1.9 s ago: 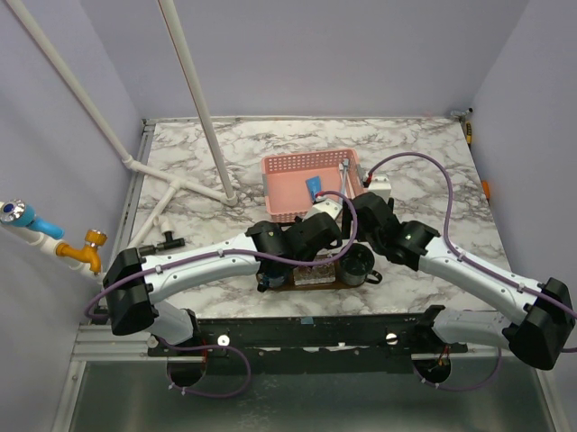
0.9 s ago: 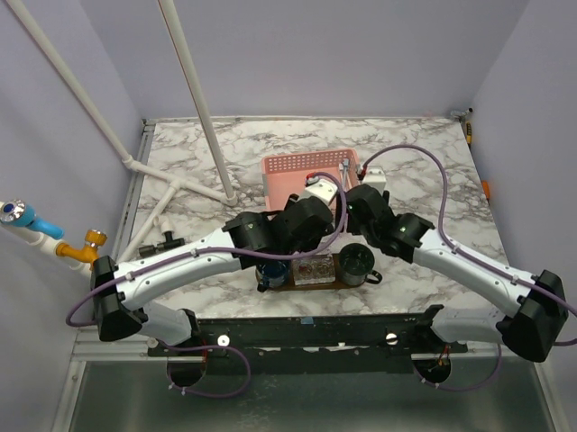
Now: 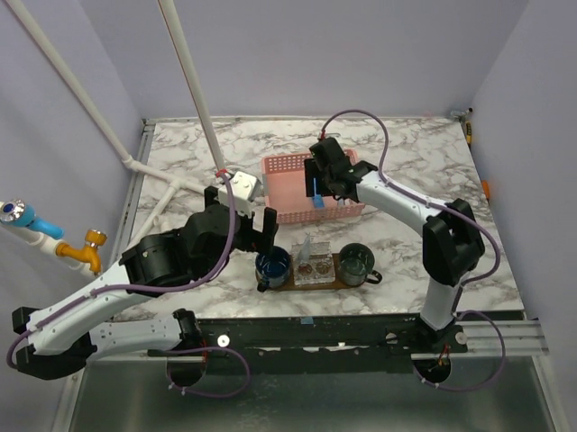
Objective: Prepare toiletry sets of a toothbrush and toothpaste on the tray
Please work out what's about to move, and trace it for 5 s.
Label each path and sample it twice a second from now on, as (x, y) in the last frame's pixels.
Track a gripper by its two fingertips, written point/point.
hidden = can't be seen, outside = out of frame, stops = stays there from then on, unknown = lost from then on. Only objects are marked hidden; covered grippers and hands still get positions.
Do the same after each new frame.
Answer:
blue toothpaste tube: (316, 192) (316, 192) (316, 192) (318, 190) (324, 170) (322, 174) (311, 186) (297, 195) (286, 195) stops
robot's left gripper: (240, 210)/(276, 224) (227, 215)/(263, 230) (229, 217)/(264, 232) (229, 217)/(265, 233) (232, 217)/(268, 232) (253, 223)/(285, 237) (271, 230)/(299, 244) (276, 227)/(301, 241) (281, 226)/(306, 237) (283, 224)/(302, 232) (288, 220)/(301, 226)
robot's right gripper: (311, 190)/(335, 188) (307, 194)/(329, 192) (312, 197)/(323, 196) (315, 195)/(320, 194) (320, 161)/(326, 161) (317, 169)/(322, 169) (305, 182)/(309, 181) (292, 188)/(296, 188) (278, 192)/(282, 193) stops

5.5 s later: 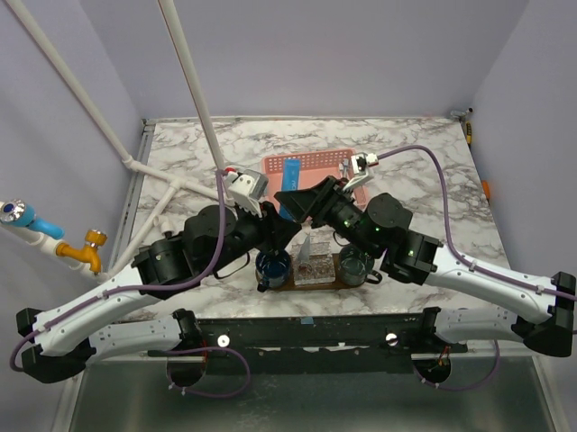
blue toothpaste tube: (289, 193) (288, 212) (295, 246) (294, 279) (292, 289) (291, 289) (293, 284) (301, 266) (323, 261) (324, 251) (321, 246)
robot's left gripper: (292, 221)/(299, 224) (287, 240)/(294, 244) (287, 273)/(291, 280) (280, 306)/(280, 314) (278, 312)/(277, 321) (278, 312)/(277, 321) (279, 288)/(285, 317) (261, 243)/(282, 264) (245, 228)/(271, 240) (233, 227)/(261, 236) (231, 227)/(259, 236)
robot's right gripper: (276, 193)/(288, 193) (296, 199)/(314, 192) (307, 231)/(321, 207) (306, 276)/(307, 247) (306, 292)/(302, 275) (298, 286)/(298, 285) (298, 281)/(298, 281) (312, 259)/(312, 259) (332, 255)/(332, 254) (329, 245)/(329, 245) (326, 239)/(326, 239)

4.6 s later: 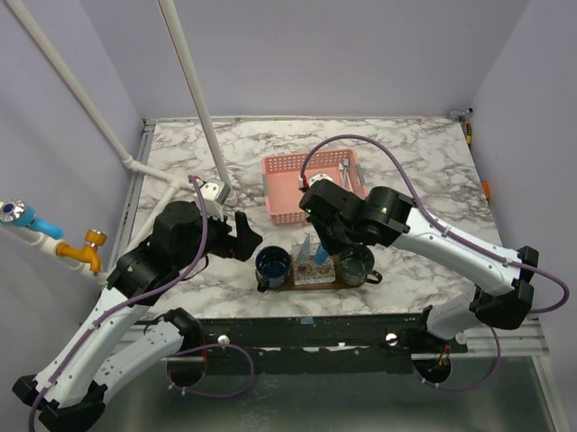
robot's right gripper: (328, 243)/(328, 243) (325, 238)/(326, 238) (324, 240)/(325, 240) (323, 248)/(323, 248) (322, 249)/(322, 249) (320, 251)/(323, 249) (317, 249)/(326, 245) (321, 222)/(332, 218) (339, 190)/(349, 189) (339, 190)/(349, 189) (335, 185)/(346, 185)

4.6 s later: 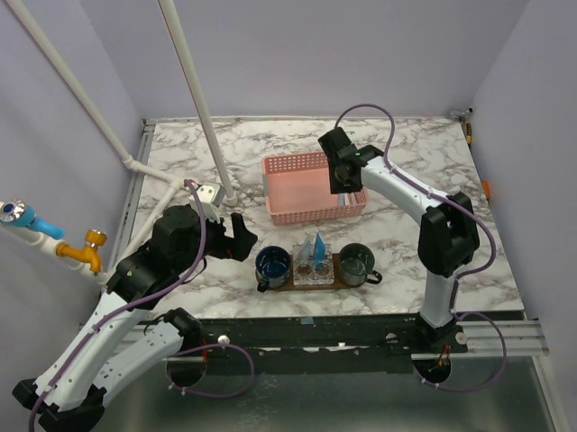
light blue toothbrush: (343, 183) (343, 183) (343, 183) (341, 184) (341, 183) (339, 183) (336, 183) (333, 184) stops
white toothbrush: (343, 185) (343, 185) (343, 185) (341, 185) (341, 185) (339, 185) (335, 185) (332, 185) stops
robot's right gripper: (339, 191)/(349, 190) (336, 186)/(346, 186) (338, 190)/(348, 190) (340, 190)/(341, 190) (341, 186)/(342, 187) (340, 176)/(342, 176) (332, 183)/(334, 183) (330, 191)/(333, 191) stops

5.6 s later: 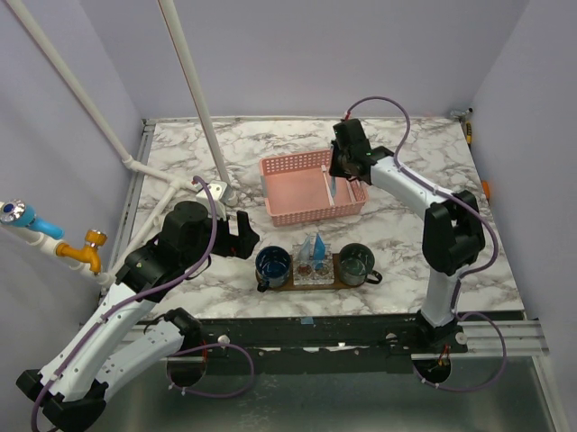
light blue toothbrush: (333, 171) (327, 160) (308, 175) (291, 191) (285, 219) (286, 255) (287, 279) (285, 289) (283, 293) stops
robot's left gripper: (228, 228)/(257, 236) (230, 229)/(259, 237) (248, 232)/(272, 243) (264, 233)/(281, 246) (268, 234)/(282, 248) (268, 235)/(276, 254) (270, 249)/(274, 271) (266, 259)/(270, 279) (265, 268)/(267, 278) stops
robot's right gripper: (332, 172)/(333, 172) (325, 160)/(327, 160) (301, 180)/(302, 180) (288, 194)/(289, 194) (272, 220)/(273, 220) (286, 261)/(286, 260) (290, 292)/(289, 291) (285, 297)/(284, 296) (283, 301)/(282, 299) stops

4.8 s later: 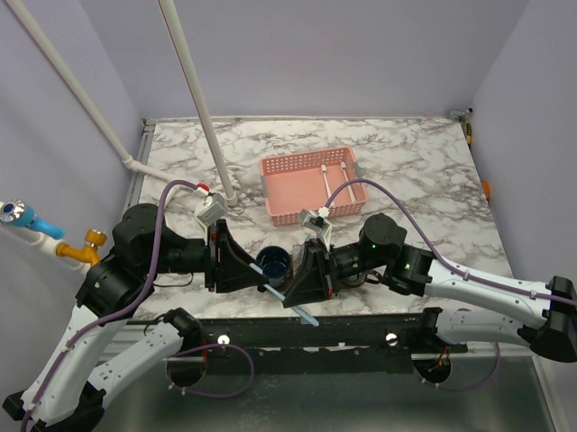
light blue toothbrush: (284, 293) (285, 295) (282, 292) (278, 288) (280, 278) (284, 269) (291, 269) (297, 269) (300, 270) hidden hidden
robot's left gripper: (266, 269)/(267, 278) (266, 274)/(267, 276) (265, 273)/(266, 276) (262, 269)/(264, 271) (271, 263)/(274, 265) (279, 257)/(282, 259) (286, 257)/(290, 259) (292, 258)/(295, 260) (295, 262)/(299, 264) (299, 263)/(302, 264) (301, 262)/(305, 263)
robot's right gripper: (283, 303)/(283, 302) (284, 304)/(284, 303) (290, 305)/(287, 292) (306, 261)/(313, 249) (313, 249)/(325, 241) (316, 244)/(329, 238) (319, 243)/(333, 237) (319, 246)/(333, 241) stops

